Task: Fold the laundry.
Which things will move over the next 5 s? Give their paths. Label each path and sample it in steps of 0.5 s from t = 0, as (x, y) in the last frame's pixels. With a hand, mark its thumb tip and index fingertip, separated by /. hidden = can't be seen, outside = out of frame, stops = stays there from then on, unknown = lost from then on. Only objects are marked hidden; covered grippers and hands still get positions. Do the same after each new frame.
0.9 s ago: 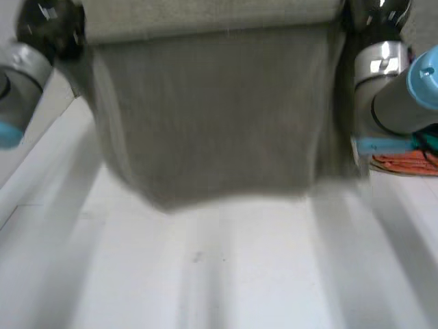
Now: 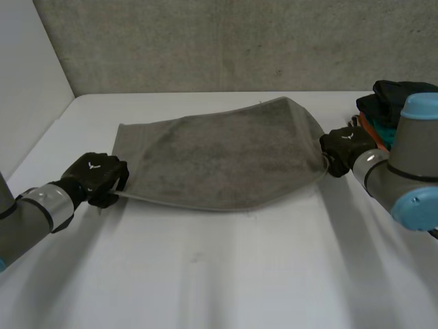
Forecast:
grey towel: (222, 156) (217, 181) (212, 205) (210, 213) (212, 199) (215, 184) (216, 179) (216, 184) (220, 189) (228, 191) (224, 197)
left robot hand: (114, 198)/(123, 186) (104, 214)/(118, 200) (95, 229)/(113, 215) (89, 237)/(108, 222) (88, 232)/(104, 218) (87, 227)/(100, 215) (96, 197)/(109, 183) (115, 159)/(129, 141) (115, 165)/(137, 109) (122, 180)/(143, 120) (124, 179)/(145, 116)
right robot hand: (330, 165)/(322, 147) (334, 183)/(324, 165) (338, 201)/(325, 183) (341, 209)/(327, 191) (345, 203)/(329, 184) (348, 196)/(331, 178) (343, 174)/(329, 154) (328, 144)/(318, 115) (342, 184)/(326, 136) (362, 195)/(353, 168) (322, 209)/(308, 175)

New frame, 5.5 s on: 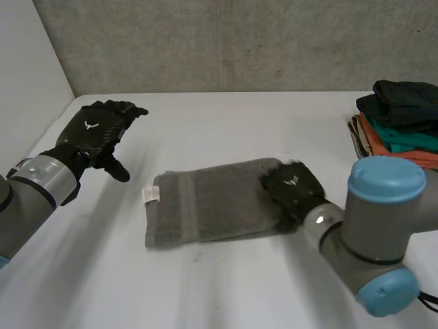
grey towel: (219, 203) (194, 207) (194, 208) (193, 209) (194, 209) (192, 188) (298, 112) (407, 61) (411, 91) (412, 97) (412, 97)
left robot hand: (126, 179)/(147, 112) (121, 178)/(141, 109) (172, 225)/(188, 167) (177, 196)/(211, 121) (191, 201)/(244, 119) (194, 201)/(252, 117) (194, 164)/(244, 69) (201, 144)/(247, 40) (212, 167)/(261, 71) (167, 117)/(190, 27) (40, 192)/(60, 134)
right robot hand: (282, 223)/(264, 182) (168, 240)/(139, 204) (222, 222)/(207, 169) (212, 237)/(187, 188) (203, 245)/(181, 205) (201, 215)/(183, 178) (312, 129)/(298, 96) (422, 65)/(412, 36) outside outside (304, 150)/(292, 76)

